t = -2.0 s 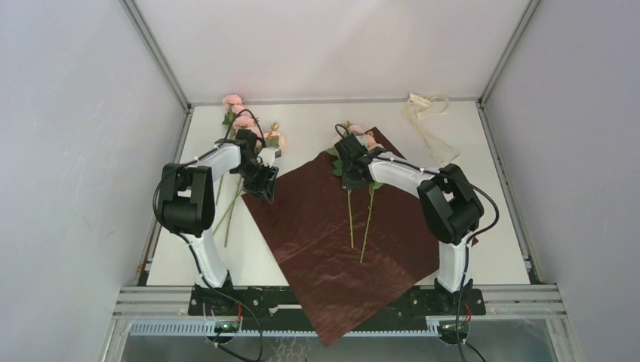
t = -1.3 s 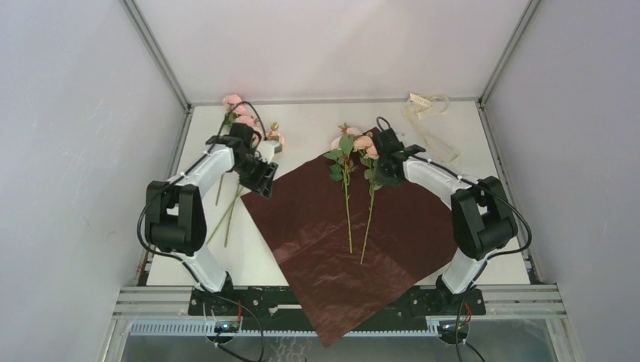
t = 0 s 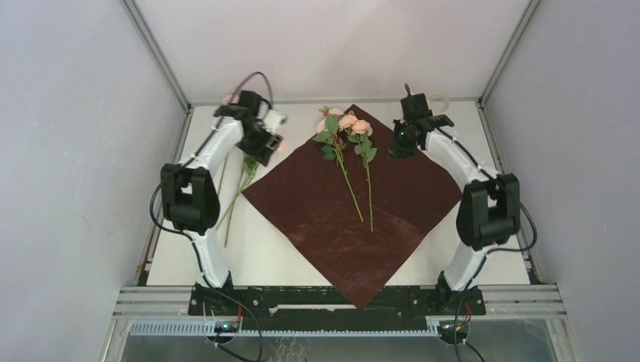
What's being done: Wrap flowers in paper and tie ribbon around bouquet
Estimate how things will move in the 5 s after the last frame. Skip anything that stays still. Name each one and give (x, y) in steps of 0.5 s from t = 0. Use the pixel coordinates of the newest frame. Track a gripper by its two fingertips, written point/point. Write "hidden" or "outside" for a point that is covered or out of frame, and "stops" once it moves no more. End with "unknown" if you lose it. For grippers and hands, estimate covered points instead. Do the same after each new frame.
pink rose spray with bud: (241, 176) (241, 176) (236, 169) (228, 136) (242, 103) (281, 118) (329, 146) (351, 159) stops
peach rose with bud: (249, 180) (249, 180) (251, 181) (254, 183) (254, 183) (254, 183) (254, 183) (253, 183) (246, 168) (250, 140) (297, 147)
robot's left gripper: (252, 155)/(267, 165) (233, 168)/(247, 173) (242, 178)/(242, 178) (212, 140)/(212, 140) (271, 126)/(271, 126) (281, 133)/(290, 134) (244, 158)/(261, 164) (253, 163)/(269, 172) (260, 165)/(260, 165) (256, 107)/(256, 107) (282, 128)/(291, 123)
robot's right gripper: (390, 157)/(390, 157) (376, 170)/(376, 170) (377, 170)/(378, 170) (375, 167)/(377, 167) (278, 180)/(296, 165) (280, 168)/(280, 168) (345, 178)/(345, 178) (355, 183)/(363, 181) (354, 176)/(364, 174) (290, 175)/(310, 163) (289, 161)/(289, 161)

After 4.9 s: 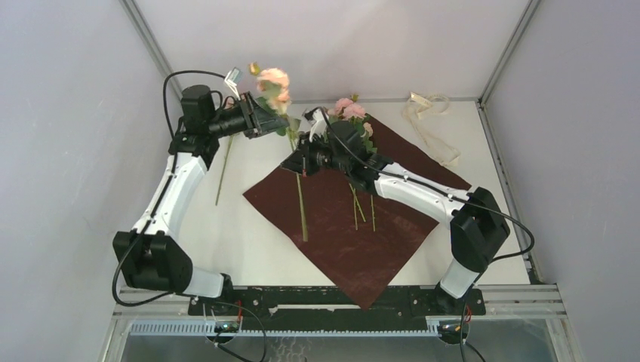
peach rose with bud: (290, 146) (356, 158) (357, 160) (356, 160) (355, 161) (362, 163) (368, 158) (353, 157) (353, 170) stops
two-bloom pink rose: (229, 146) (229, 146) (227, 143) (225, 140) (224, 137) (230, 128) (235, 133) (237, 137) (243, 137) (263, 132) (287, 125)
robot's left gripper: (286, 124)/(288, 123) (226, 150)/(250, 152) (217, 155)/(226, 157) (230, 163)/(230, 163) (226, 152)/(226, 152) (234, 148)/(234, 148) (237, 150)/(237, 150) (239, 154)/(239, 154) (243, 155)/(243, 155) (278, 146)/(278, 146) (299, 143)/(299, 143)
robot's right gripper: (286, 162)/(286, 162) (349, 162)/(357, 161) (359, 167)/(371, 166) (366, 164)/(382, 164) (382, 141)/(395, 149) (385, 143)/(385, 143) (387, 118)/(387, 118) (345, 123)/(345, 123) (348, 135)/(357, 134) (318, 142)/(336, 136) (293, 168)/(293, 168)

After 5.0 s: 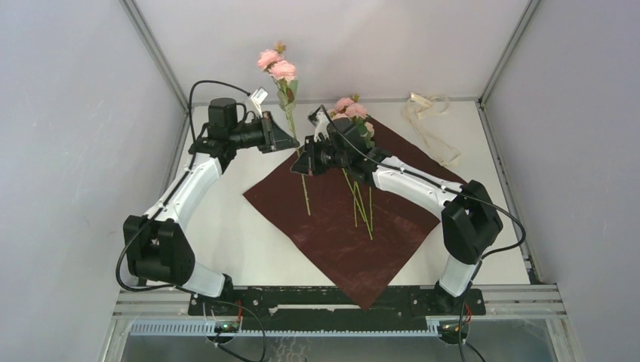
maroon wrapping paper: (357, 202) (357, 202) (357, 202) (357, 202) (358, 202) (359, 202) (357, 203) (350, 207) (345, 210) stops
peach rose with bud: (353, 170) (353, 170) (353, 170) (353, 170) (353, 170) (353, 170) (351, 171) (344, 174) (339, 176) stops
two-bloom pink rose: (289, 124) (321, 151) (315, 174) (305, 181) (307, 180) (314, 177) (339, 168) (334, 169) stops
robot's left gripper: (299, 143)/(299, 143) (254, 163)/(274, 155) (253, 209)/(272, 195) (257, 213)/(274, 197) (262, 207)/(276, 191) (271, 201)/(272, 201) (268, 199)/(268, 199) (253, 198)/(253, 198) stops
robot's right gripper: (294, 168)/(294, 168) (341, 184)/(341, 184) (354, 189)/(368, 187) (332, 192)/(344, 189) (308, 177)/(317, 174) (316, 175)/(316, 175) (339, 160)/(346, 159) (350, 172)/(359, 171) (347, 194)/(347, 194) (342, 187)/(342, 187) (339, 186)/(341, 186)

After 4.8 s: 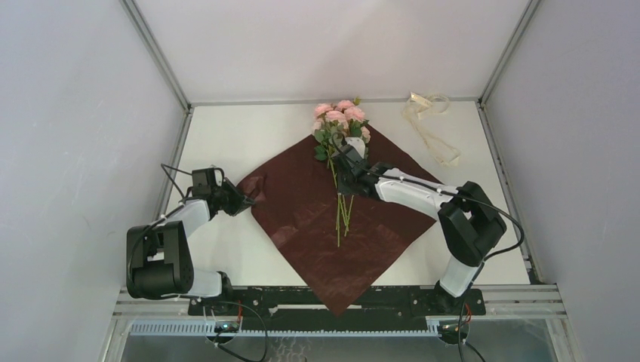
two-bloom pink rose: (332, 167) (323, 171) (313, 175) stops
robot's left gripper: (253, 202)/(253, 202) (253, 202)/(253, 202) (252, 201)/(252, 201) (252, 202)/(252, 202) (239, 195)/(252, 183) (308, 217)/(313, 239) (337, 284)/(320, 305) (343, 296)/(324, 314) (344, 301)/(335, 310) (338, 296)/(338, 296) (344, 262)/(344, 262)
robot's right gripper: (342, 187)/(342, 187) (333, 194)/(348, 192) (338, 255)/(341, 237) (367, 288)/(356, 273) (375, 273)/(366, 260) (383, 223)/(393, 222) (391, 245)/(400, 249) (391, 247)/(401, 250) (393, 241)/(402, 244) (389, 242)/(397, 244) (363, 234)/(370, 234)

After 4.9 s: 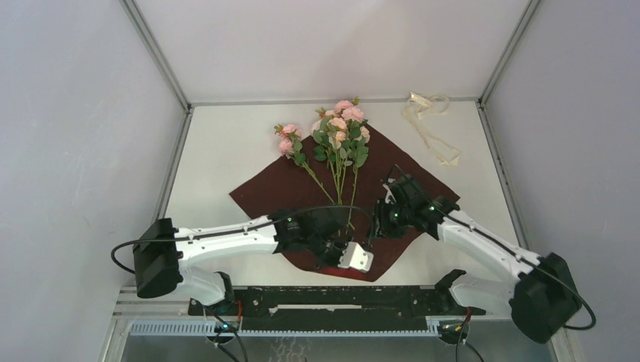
robot's left gripper: (345, 266)/(345, 266) (340, 224)/(340, 224) (336, 206)/(336, 206) (335, 196)/(335, 196) (333, 195)/(333, 195) (324, 196)/(326, 204) (317, 236)/(318, 243) (307, 241)/(307, 246) (291, 247)/(291, 250) (278, 253)/(278, 254) (289, 236)/(289, 237)
robot's right gripper: (367, 237)/(374, 238) (360, 212)/(365, 213) (358, 200)/(367, 202) (352, 212)/(363, 214) (357, 218)/(357, 218) (357, 216)/(357, 216) (357, 213)/(357, 213) (359, 212)/(359, 212) stops

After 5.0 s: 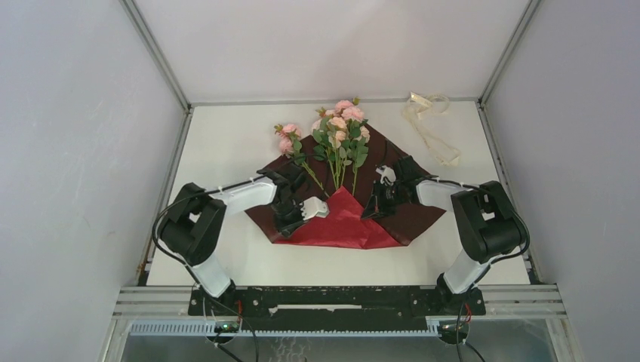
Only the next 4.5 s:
robot's left gripper: (288, 237)/(289, 237) (287, 249)/(287, 250) (314, 239)/(315, 242) (313, 243)/(314, 245) (312, 243)/(313, 245) (308, 246)/(309, 248) (306, 243)/(307, 246) (347, 203)/(350, 207) (349, 210)/(352, 214) (349, 210)/(352, 214)
robot's right gripper: (362, 216)/(362, 216) (361, 224)/(361, 224) (365, 221)/(365, 221) (369, 213)/(369, 213) (369, 241)/(369, 241) (401, 232)/(401, 232) (371, 237)/(371, 237) (374, 236)/(374, 236) (405, 219)/(411, 223) (416, 222)/(422, 233)

